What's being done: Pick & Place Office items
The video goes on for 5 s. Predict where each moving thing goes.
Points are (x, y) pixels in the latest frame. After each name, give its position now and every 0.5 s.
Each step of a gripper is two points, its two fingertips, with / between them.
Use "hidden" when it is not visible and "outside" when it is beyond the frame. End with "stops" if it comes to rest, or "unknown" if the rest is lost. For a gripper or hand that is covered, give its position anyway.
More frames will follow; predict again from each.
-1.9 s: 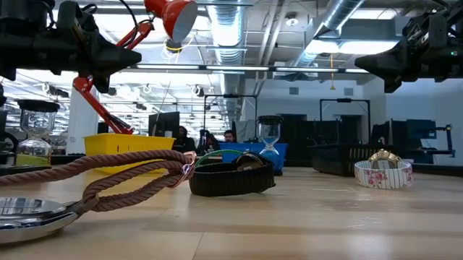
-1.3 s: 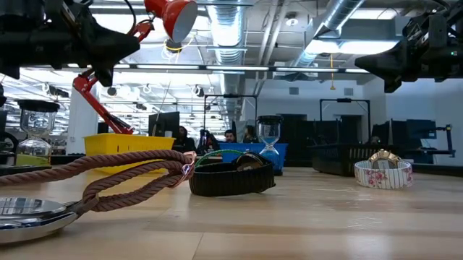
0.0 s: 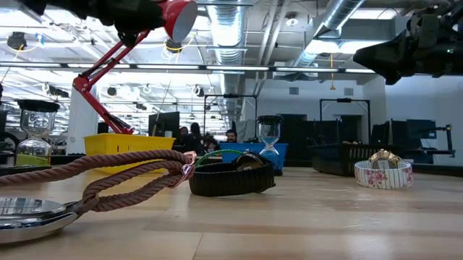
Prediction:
hourglass with green sand: (35, 136) (35, 136) (35, 136) (35, 136) (35, 136) (33, 136) (32, 136) (41, 130) (51, 125) (60, 119) (97, 107)
robot's left gripper: (167, 24)/(163, 14) (139, 56)/(132, 46) (85, 90)/(77, 76) (70, 112)/(61, 104) (49, 124)/(41, 121) (30, 132)/(22, 130) (29, 132)/(24, 130) (34, 132)/(28, 130) (37, 132)/(32, 129) (64, 111)/(59, 104) (105, 85)/(103, 76)
robot's right gripper: (355, 54)/(353, 59) (355, 54)/(353, 59) (354, 61)/(353, 66) stops

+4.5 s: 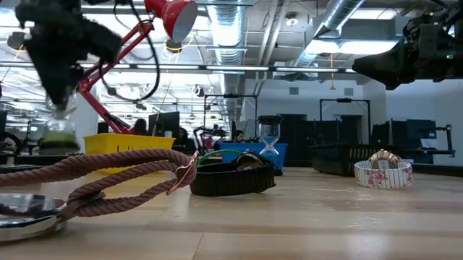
hourglass with green sand: (60, 119) (97, 107) (121, 111) (124, 141) stops
robot's left gripper: (64, 111)/(59, 104) (105, 85)/(103, 76) (122, 114)/(123, 113) (122, 134)/(124, 136) (127, 118)/(133, 117) (135, 82)/(142, 71) (155, 66)/(157, 47) (165, 69)/(162, 45) (171, 63)/(168, 37) (188, 46)/(185, 25) (189, 44)/(185, 23)
robot's right gripper: (354, 64)/(352, 68) (354, 64)/(353, 68) (354, 64)/(353, 68) (354, 64)/(353, 68) (354, 64)/(353, 68) (354, 64)/(353, 68) (354, 64)/(352, 68) (355, 58)/(353, 62) (376, 12)/(368, 20) outside/(345, 7) (318, 66)/(309, 71)

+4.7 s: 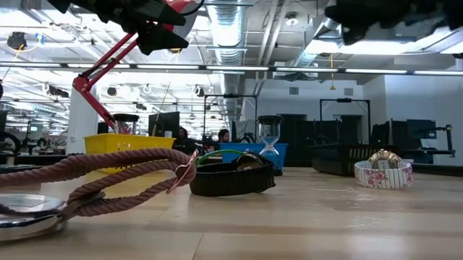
watch with white floral band: (383, 171) (383, 171) (375, 161) (330, 109) (286, 58) (266, 74) (253, 107) (248, 118) (249, 122) hidden hidden
robot's right gripper: (332, 1)/(322, 11) (333, 107)/(322, 109) (374, 173)/(358, 171) (368, 179)/(367, 178) (276, 64)/(276, 64) (251, 98)/(251, 98) (247, 124)/(247, 124) (247, 127)/(248, 127) (251, 130)/(252, 129) (253, 130)/(253, 130) (251, 140)/(252, 140)

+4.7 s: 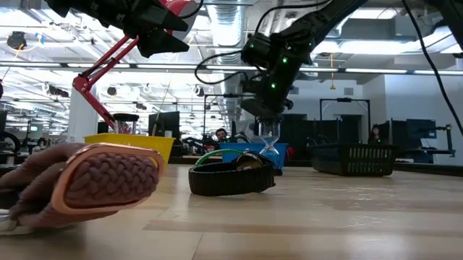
robot's left gripper: (189, 48)/(188, 30) (189, 48)/(188, 30) (189, 48)/(188, 30) (190, 48)/(188, 29) (190, 47)/(188, 29) (190, 47)/(188, 29) (190, 48)/(188, 29) (190, 47)/(189, 28) (197, 29)/(196, 7) (197, 28)/(196, 5) (198, 24)/(197, 1)
robot's right gripper: (255, 136)/(256, 136) (250, 141)/(251, 140) (249, 142)/(253, 140) (246, 140)/(249, 137) (253, 134)/(255, 129) (260, 113)/(262, 110) (283, 105)/(284, 101) (310, 99)/(309, 95) (362, 63)/(354, 68) outside (458, 27)/(442, 50)

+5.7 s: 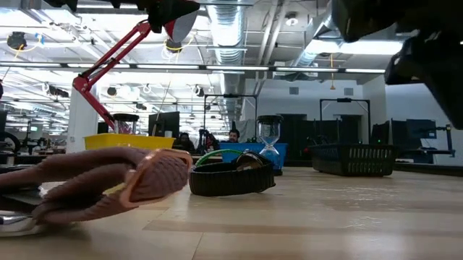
red wristwatch: hidden hidden hidden hidden hidden hidden hidden hidden hidden (372, 82) (354, 112)
robot's right gripper: outside outside/(447, 114) outside outside outside outside outside outside outside/(442, 144) (353, 83)/(353, 81) (340, 120)/(338, 115)

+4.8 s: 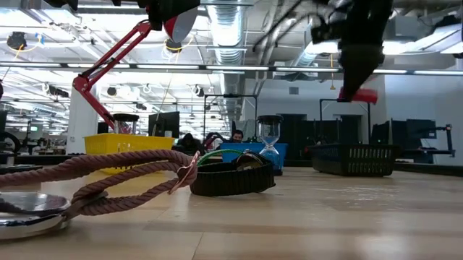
red wristwatch: (359, 95) (346, 136) hidden hidden hidden hidden hidden hidden hidden hidden hidden
robot's left gripper: (201, 1)/outside (201, 0)/outside (201, 1)/outside (201, 1)/outside (201, 0)/outside (201, 1)/outside (201, 2)/outside outside outside outside outside
robot's right gripper: (345, 101)/(345, 96) (333, 142)/(331, 137) (328, 158)/(326, 154) (331, 159)/(329, 156) (331, 159)/(328, 156) (334, 140)/(332, 139) (330, 89)/(328, 92) (322, 80)/(316, 85) (305, 91)/(302, 94) (303, 89)/(300, 92) (301, 92)/(299, 95)

